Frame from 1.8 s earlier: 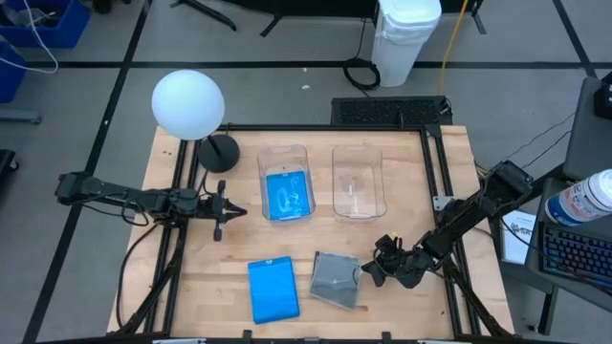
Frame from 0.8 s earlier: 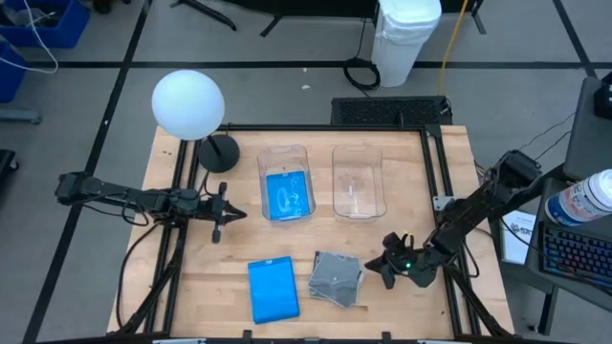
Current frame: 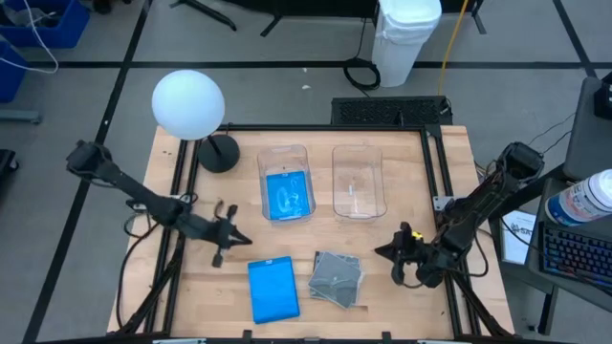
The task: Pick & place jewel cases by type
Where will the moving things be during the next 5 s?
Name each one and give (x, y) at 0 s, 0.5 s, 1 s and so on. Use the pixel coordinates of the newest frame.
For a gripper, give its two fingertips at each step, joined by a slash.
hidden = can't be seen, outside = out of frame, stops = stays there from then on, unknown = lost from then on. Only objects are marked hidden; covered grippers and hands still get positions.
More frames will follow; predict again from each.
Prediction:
robot's left gripper: (254, 244)/(254, 245) (285, 268)/(285, 268) (305, 268)/(305, 268) (310, 271)/(310, 271) (312, 271)/(312, 271) (313, 270)/(313, 270) (309, 260)/(309, 260) (309, 268)/(309, 268) (309, 263)/(309, 263) (315, 266)/(315, 266) (316, 269)/(316, 269)
robot's right gripper: (375, 252)/(375, 252) (377, 229)/(377, 229) stops

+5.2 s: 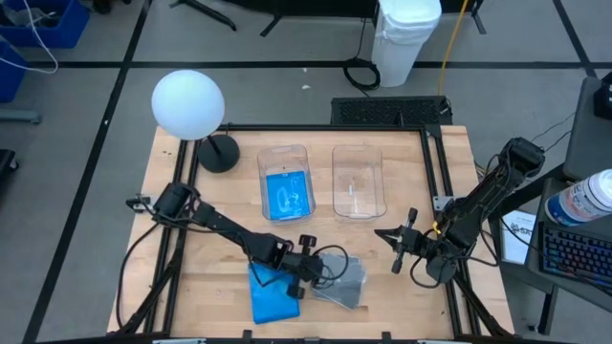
robot's left gripper: (318, 269)/(318, 270) (320, 270)/(320, 270) (322, 268)/(322, 268) (323, 266)/(323, 266) (325, 267)/(325, 267) (325, 267)/(325, 267) (297, 242)/(297, 243) (267, 233)/(267, 233) stops
robot's right gripper: (375, 231)/(375, 231) (375, 231)/(375, 231) (375, 231)/(375, 231) (375, 231)/(375, 231) (375, 231)/(375, 231) (375, 231)/(375, 231) (372, 240)/(372, 240) (364, 244)/(364, 244) (358, 281)/(358, 277) (360, 319)/(361, 319) (360, 325)/(360, 325)

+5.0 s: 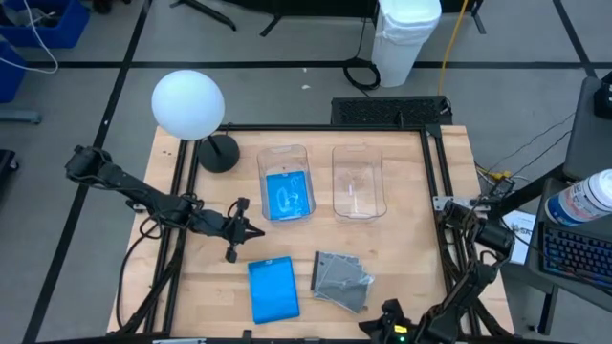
gray jewel case: (343, 284) (343, 284) (343, 284) (343, 284) (343, 284) (343, 283) (337, 289) (321, 313) stops
robot's right gripper: (360, 325)/(360, 325) (376, 317)/(376, 317) (370, 318)/(371, 318) (364, 321)/(368, 319) (357, 310)/(363, 308) (355, 301)/(361, 299) (357, 298)/(360, 296) (358, 297)/(358, 297) (353, 310)/(353, 309) (347, 317)/(352, 312) (349, 315)/(354, 309)

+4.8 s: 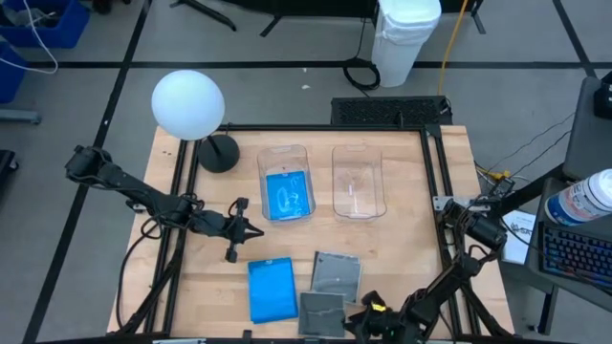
gray jewel case: (321, 314) (318, 314) (315, 312) (315, 312) (315, 312) (318, 306) (321, 299) (324, 292) (335, 274) (343, 247) (347, 207)
robot's left gripper: (265, 233)/(265, 235) (265, 233)/(265, 235) (264, 245)/(264, 246) (272, 298)/(272, 298) (285, 324)/(285, 324) (290, 326)/(290, 326) (290, 323)/(290, 323) (282, 326)/(281, 328) (263, 299)/(262, 301) (269, 272)/(269, 273) (275, 256)/(275, 257)
robot's right gripper: (351, 317)/(357, 310) (343, 312)/(347, 306) (341, 309)/(345, 303) (341, 309)/(345, 303) (340, 308)/(345, 301) (339, 308)/(343, 301) (333, 306)/(335, 301) (336, 307)/(336, 306) (342, 306)/(342, 304) (364, 231)/(364, 230) (381, 181)/(382, 180)

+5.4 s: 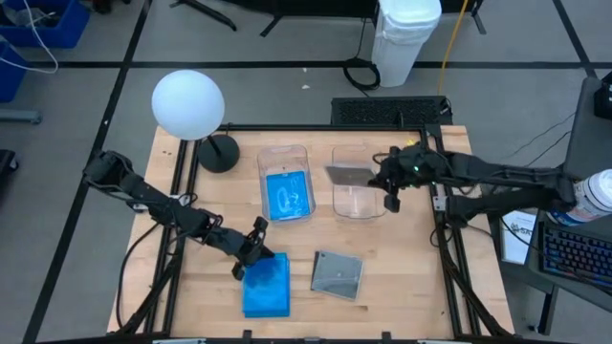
gray jewel case: (350, 176) (358, 176) (357, 183) (361, 186) (359, 187) (360, 189) (359, 190) (356, 192) stops
robot's left gripper: (275, 256)/(275, 257) (275, 253)/(275, 253) (274, 252)/(274, 253) (274, 252)/(274, 253) (274, 252)/(273, 253) (274, 251)/(273, 253) (274, 251)/(273, 253) (274, 251)/(273, 253) (276, 248)/(275, 249) (268, 218)/(268, 218) (247, 200)/(246, 200)
robot's right gripper: (368, 179)/(368, 178) (372, 182)/(372, 182) (368, 190)/(368, 190) (369, 192)/(370, 192) (369, 191)/(370, 191) (369, 191)/(372, 191) (369, 190)/(372, 189) (375, 191)/(378, 190) (383, 174)/(384, 171) (394, 152)/(394, 152) (369, 184)/(369, 184)

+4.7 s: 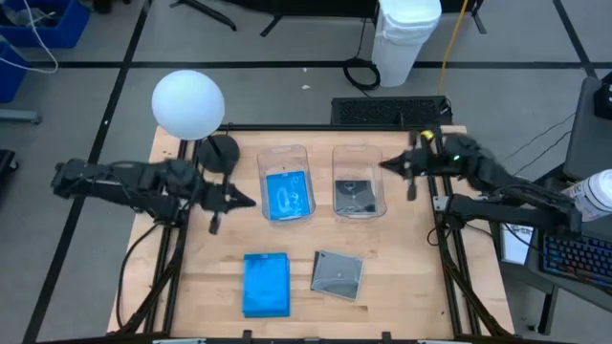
robot's left gripper: (258, 204)/(258, 205) (240, 199)/(240, 200) (243, 218)/(243, 218) (242, 235)/(242, 236) (237, 261)/(237, 261) (238, 263)/(238, 263) (241, 261)/(240, 265) (241, 249)/(244, 266) (242, 247)/(246, 262) (248, 253)/(250, 267) (250, 256)/(250, 271)
robot's right gripper: (379, 164)/(379, 164) (369, 197)/(369, 197) (353, 221)/(353, 221) (337, 244)/(337, 244) (332, 256)/(332, 256) (319, 257)/(319, 257) stops

